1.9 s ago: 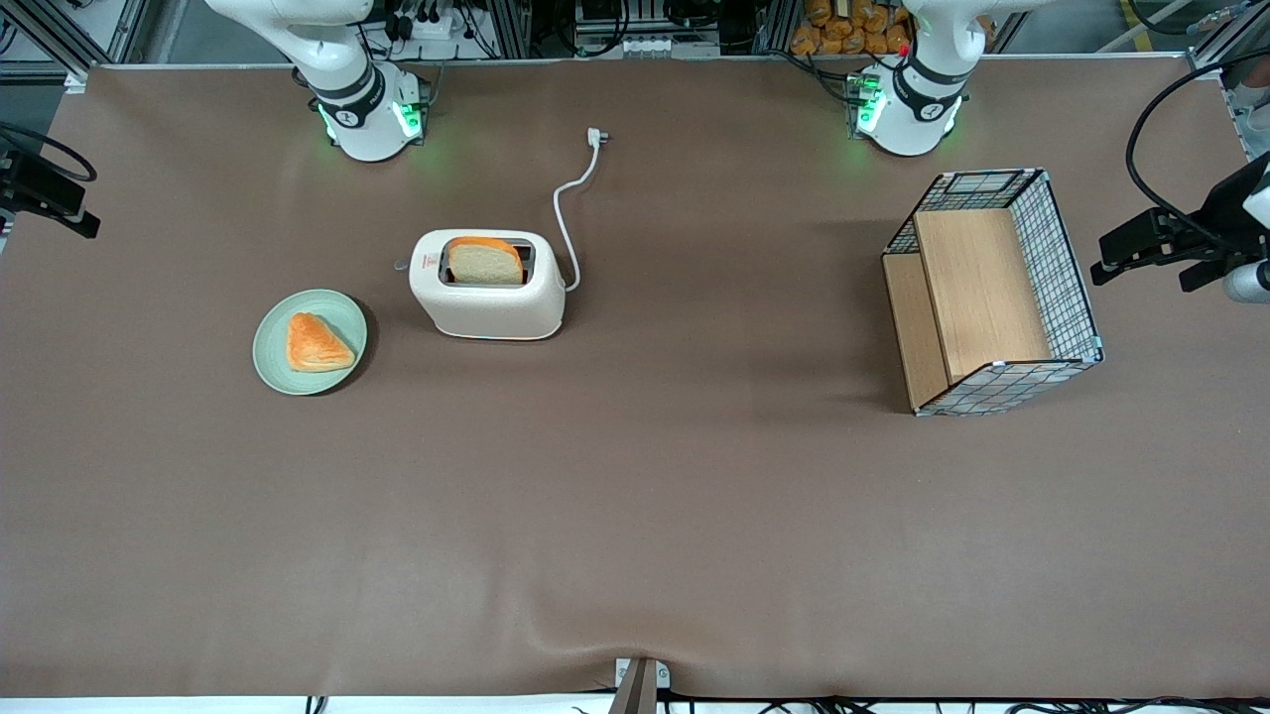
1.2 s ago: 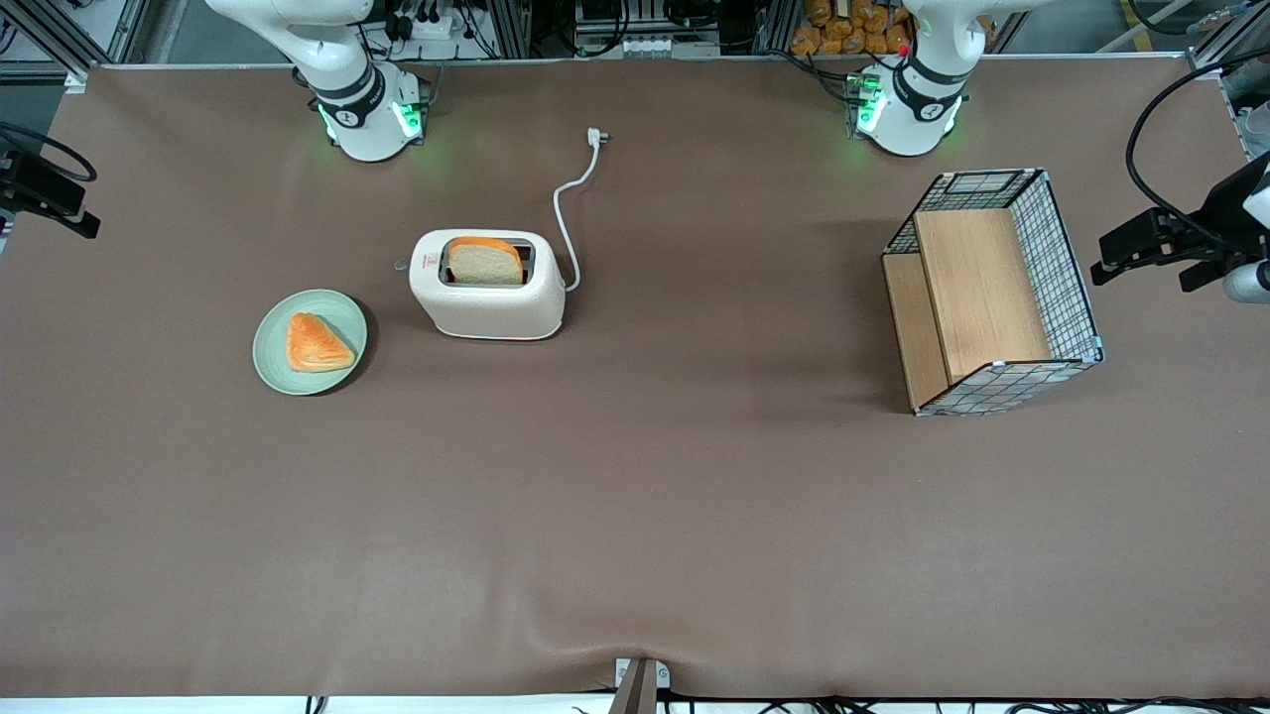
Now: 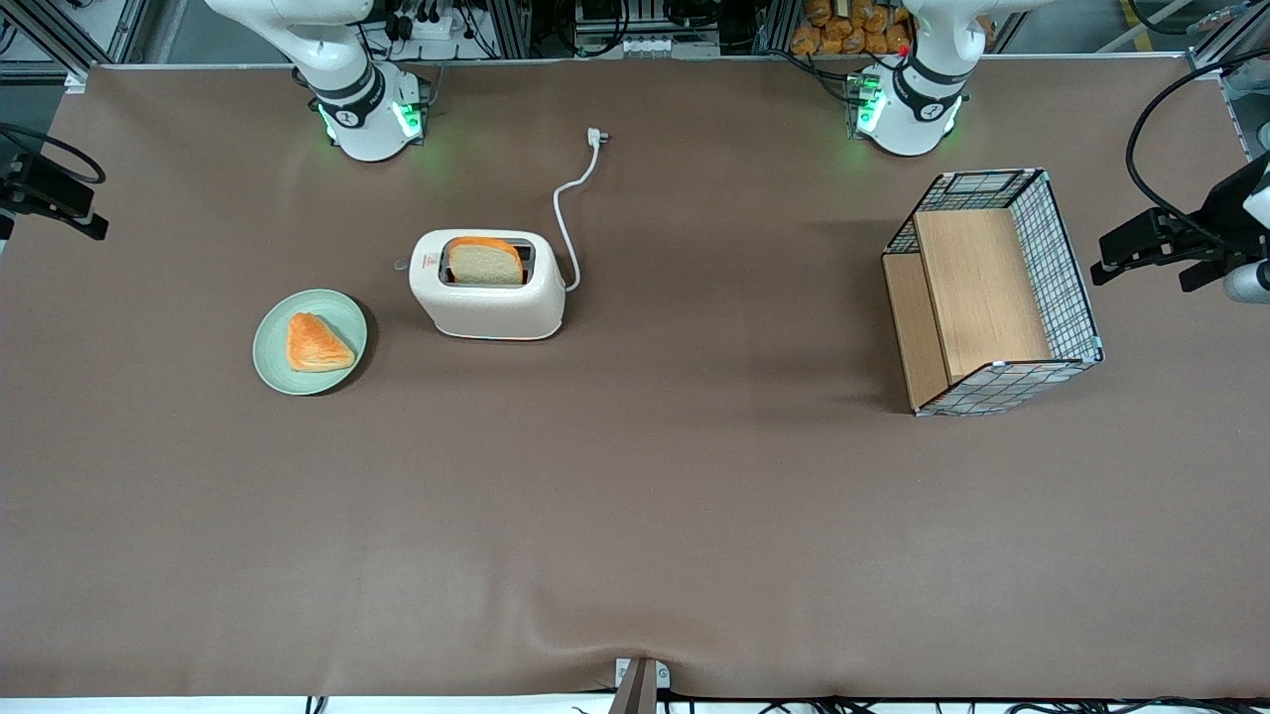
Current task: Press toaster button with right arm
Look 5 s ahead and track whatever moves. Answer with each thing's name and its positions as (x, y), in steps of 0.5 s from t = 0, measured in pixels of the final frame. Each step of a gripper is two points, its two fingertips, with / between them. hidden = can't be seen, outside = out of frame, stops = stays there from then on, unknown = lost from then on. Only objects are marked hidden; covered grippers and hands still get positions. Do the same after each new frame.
gripper: (16, 233)/(103, 232) (50, 241)/(133, 239) (141, 246)/(183, 244) (240, 245)/(241, 245) (306, 246)/(306, 246) (347, 252)/(347, 252) (378, 258)/(378, 258) (390, 264)/(390, 264) (396, 263)/(396, 263) stops

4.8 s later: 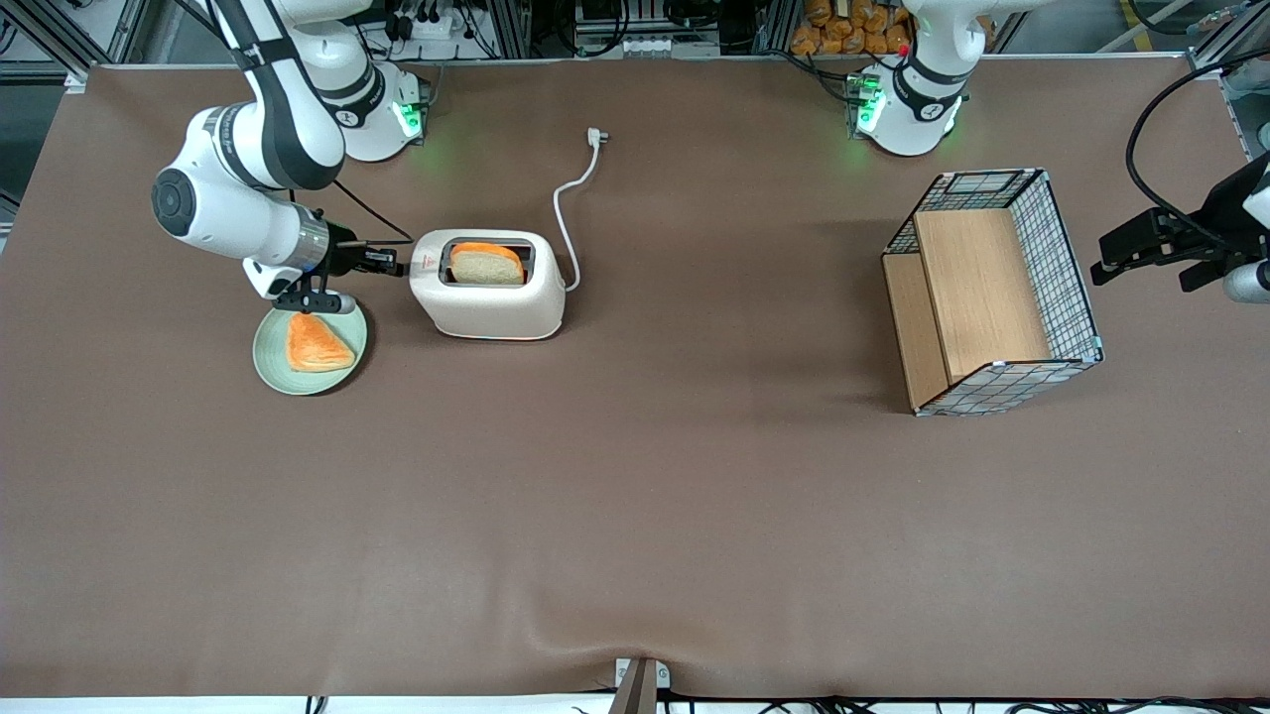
gripper: (399, 270)/(400, 270) (401, 273)/(402, 273) (404, 277)/(405, 277) (405, 278)/(406, 278) (413, 279)/(413, 279) (413, 280)/(414, 280) (414, 284)/(414, 284) (414, 284)/(414, 284) (414, 282)/(416, 282) (401, 287)/(414, 285) (298, 303)/(340, 294)

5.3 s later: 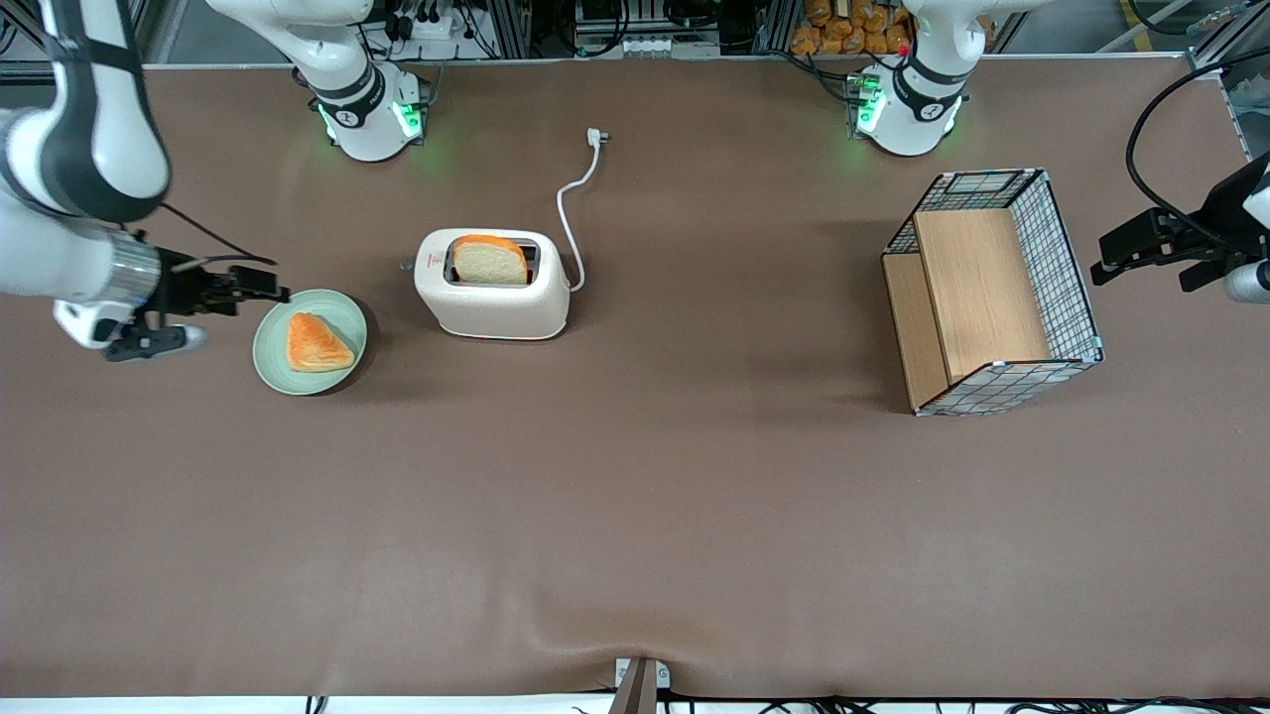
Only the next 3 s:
gripper: (237, 309)/(286, 297) (116, 313)/(184, 295) (54, 295)/(131, 287) (14, 240)/(92, 241) (6, 243)/(85, 245) (0, 243)/(81, 245) outside/(79, 245)

